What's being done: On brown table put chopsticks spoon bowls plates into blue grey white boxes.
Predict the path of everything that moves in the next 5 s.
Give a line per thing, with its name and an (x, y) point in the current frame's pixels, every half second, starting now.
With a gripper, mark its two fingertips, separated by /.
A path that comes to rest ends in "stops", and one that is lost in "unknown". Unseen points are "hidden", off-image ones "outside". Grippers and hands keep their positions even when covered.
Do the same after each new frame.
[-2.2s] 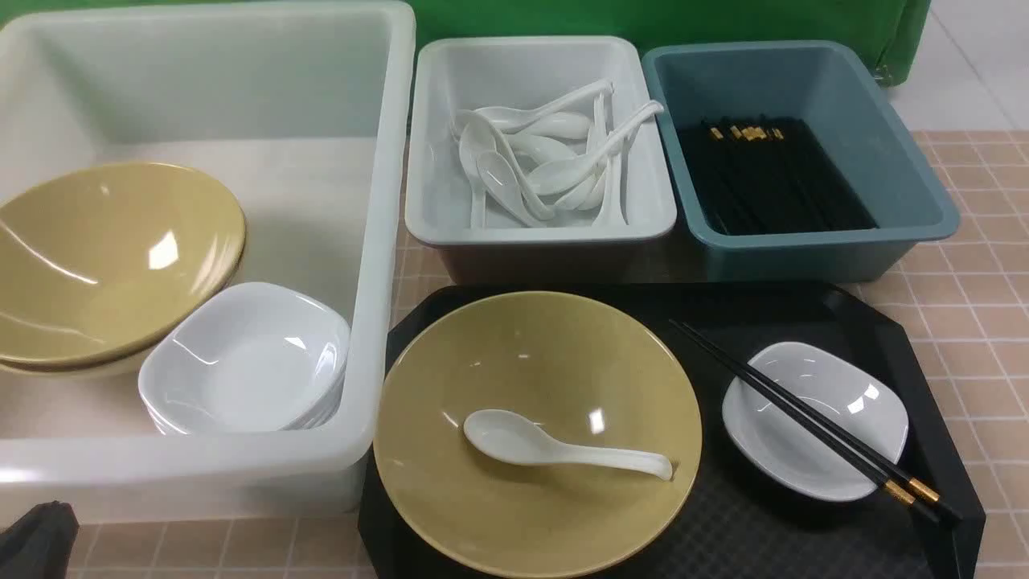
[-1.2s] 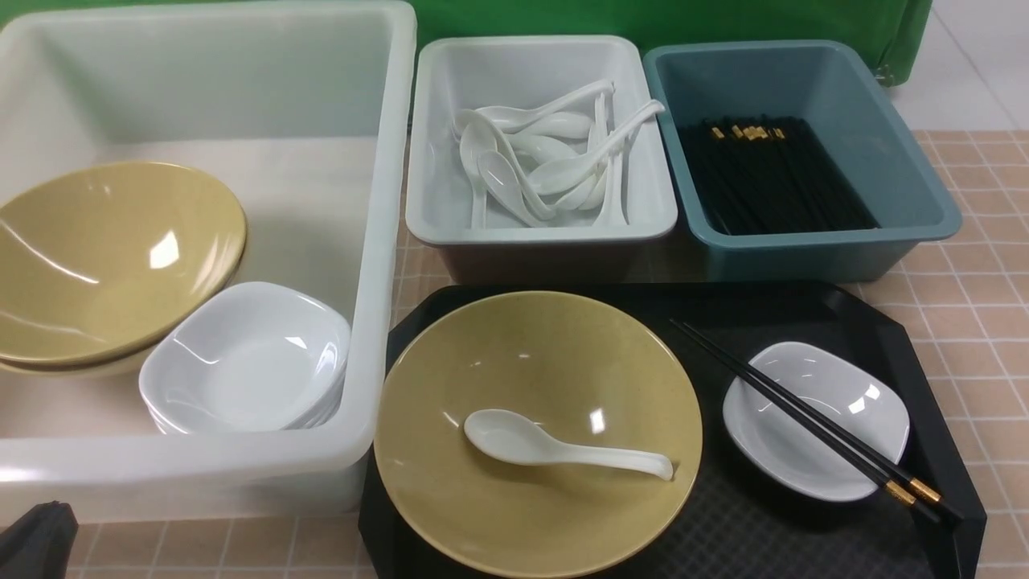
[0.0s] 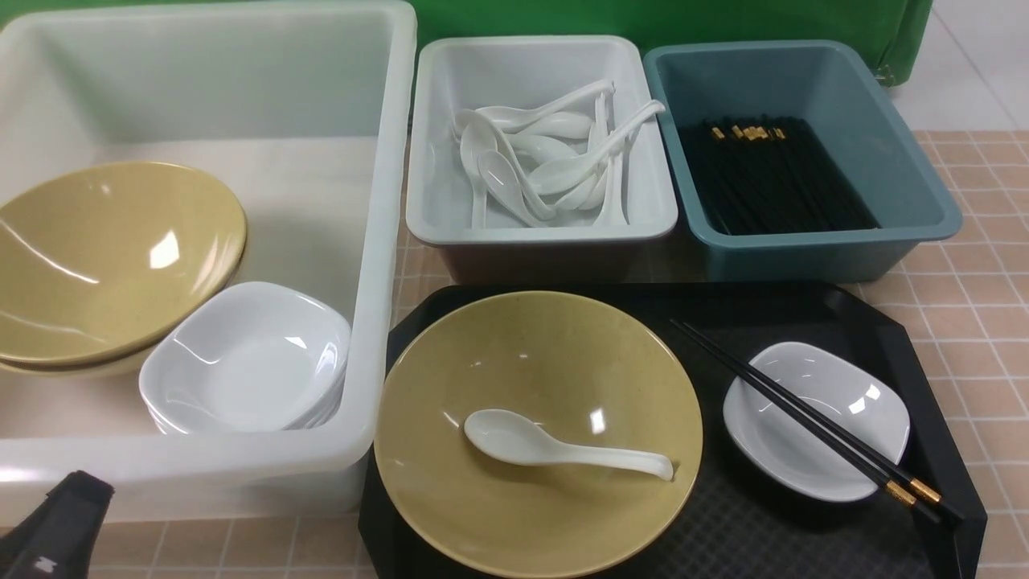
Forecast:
black chopsticks with gold bands: (815, 421) (815, 421) (815, 421) (815, 421) (815, 421) (815, 426) (827, 330) (800, 196) (760, 129) hidden hidden
robot's left gripper: (99, 491)/(99, 491) (110, 473)/(110, 473) (52, 343)/(52, 343) (206, 397)/(206, 397) (454, 463)/(454, 463) (453, 468)/(453, 468) (447, 443)/(447, 443) (489, 115)/(489, 115) (471, 105)/(471, 105) (300, 293)/(300, 293) (282, 382)/(282, 382)
robot's right gripper: outside outside outside (1005, 397)/(1010, 393) (819, 416)/(858, 376) (785, 445)/(818, 413) (816, 405)/(830, 393) (809, 63)/(829, 58) (733, 101)/(761, 97) (692, 121)/(736, 94) (593, 473)/(604, 416)

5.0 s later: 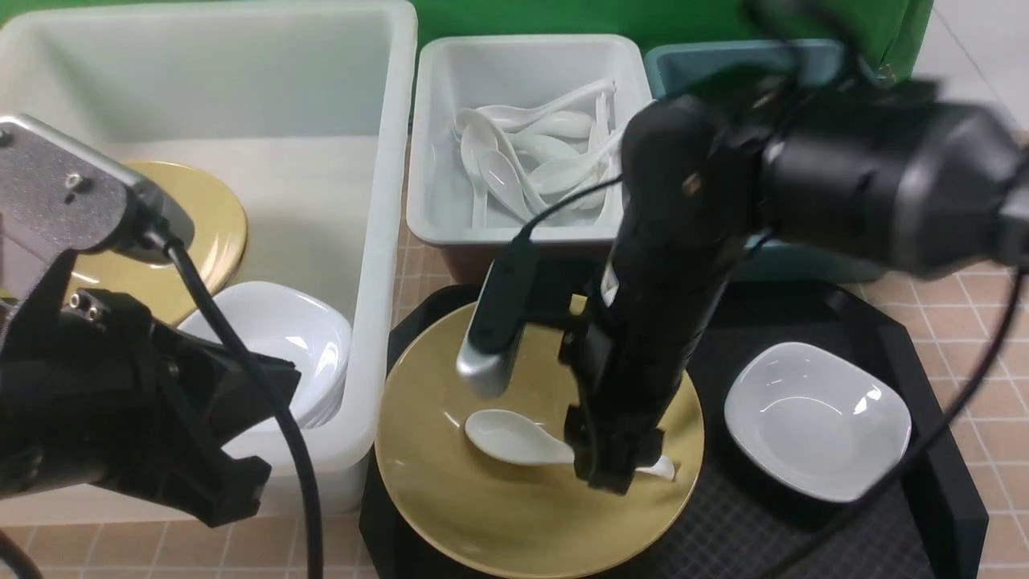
white soup spoon: (556, 444) (558, 436) (544, 266) (524, 106) (514, 182) hidden hidden hidden (514, 182) hidden hidden
large tan bowl: (539, 433) (539, 433) (539, 433) (539, 433) (539, 433) (539, 433) (556, 396) (573, 359) (502, 283) (149, 117) (103, 207)
robot's left gripper: (282, 382)/(282, 382) (288, 402)/(288, 402) (278, 324)/(278, 324) (302, 182)/(302, 182) (430, 188)/(433, 190) (502, 267)/(544, 324) (506, 299)/(539, 348) (549, 355)/(556, 362) (430, 166)/(432, 167) outside outside/(1, 233)
robot's right gripper: (593, 473)/(604, 416) (585, 473)/(591, 431) (558, 276)/(567, 258) (562, 115)/(588, 106) (628, 6)/outside (819, 258)/(861, 212) (827, 260)/(869, 218) (837, 236)/(852, 219) (713, 149)/(716, 142) (464, 207)/(467, 198) (511, 231)/(513, 222)

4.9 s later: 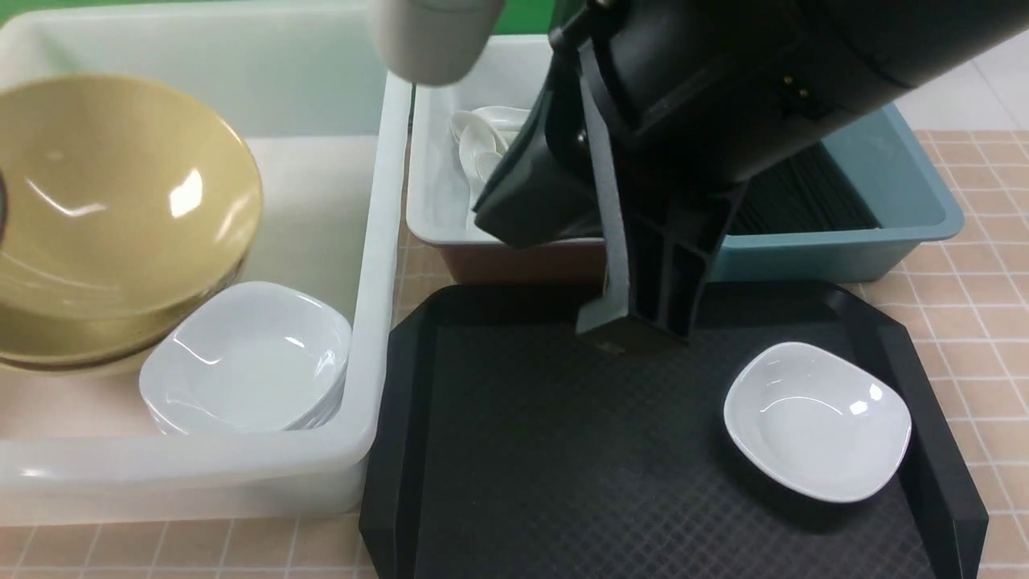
large tan bowl: (103, 198) (105, 244) stops
small white dish: (817, 421) (817, 421) (817, 421) (817, 421) (820, 426) (839, 452) (648, 319) (305, 243) (184, 284) (226, 333) (243, 352)
robot's left gripper: outside outside (304, 95)/(323, 96) (742, 347)/(744, 349) (720, 366)/(776, 394) (755, 417)/(789, 436) (666, 239)/(668, 240) (129, 172)/(132, 172) (165, 301)/(168, 302) (136, 258)/(203, 278) (17, 316)/(22, 317)
robot's right gripper: (500, 230)/(503, 220) (534, 244)/(536, 234) (818, 276)/(823, 269) outside outside outside (997, 324)/(1002, 317) (529, 276)/(532, 266) (501, 274)/(504, 264) (523, 283)/(526, 273) (733, 264)/(738, 255)

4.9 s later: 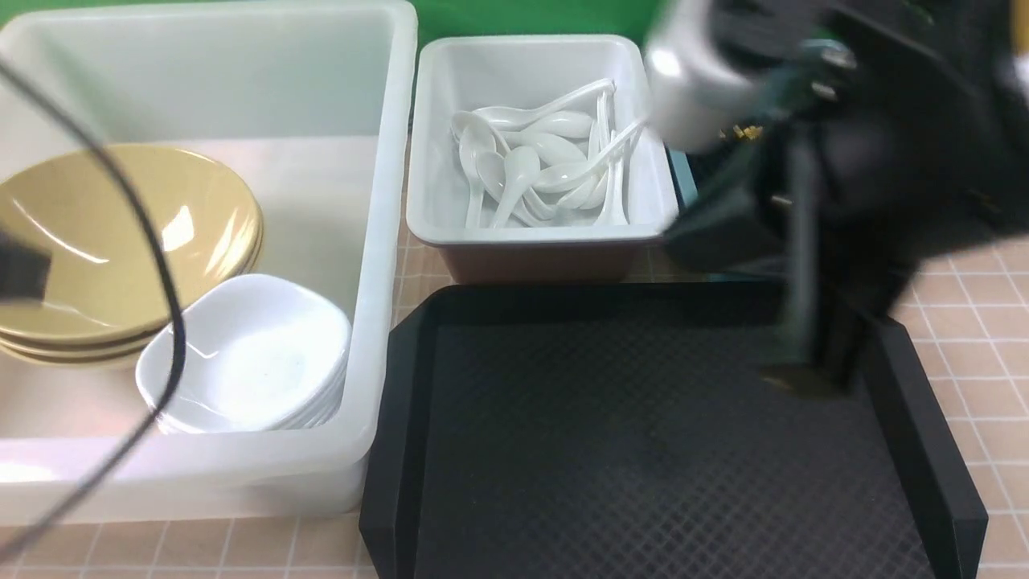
robot's left gripper: (16, 260)/(42, 264) (24, 451)/(26, 451) (40, 485)/(42, 485) (40, 484)/(42, 485) (40, 484)/(42, 485) (40, 484)/(42, 485) (40, 484)/(42, 485) (58, 465)/(61, 466) (48, 493)/(50, 493) (60, 517)/(62, 517) (60, 517)/(63, 517)
robot's right gripper: (670, 251)/(674, 242) (843, 314)/(849, 303) (837, 307)/(844, 294) (851, 320)/(857, 311) outside outside stops

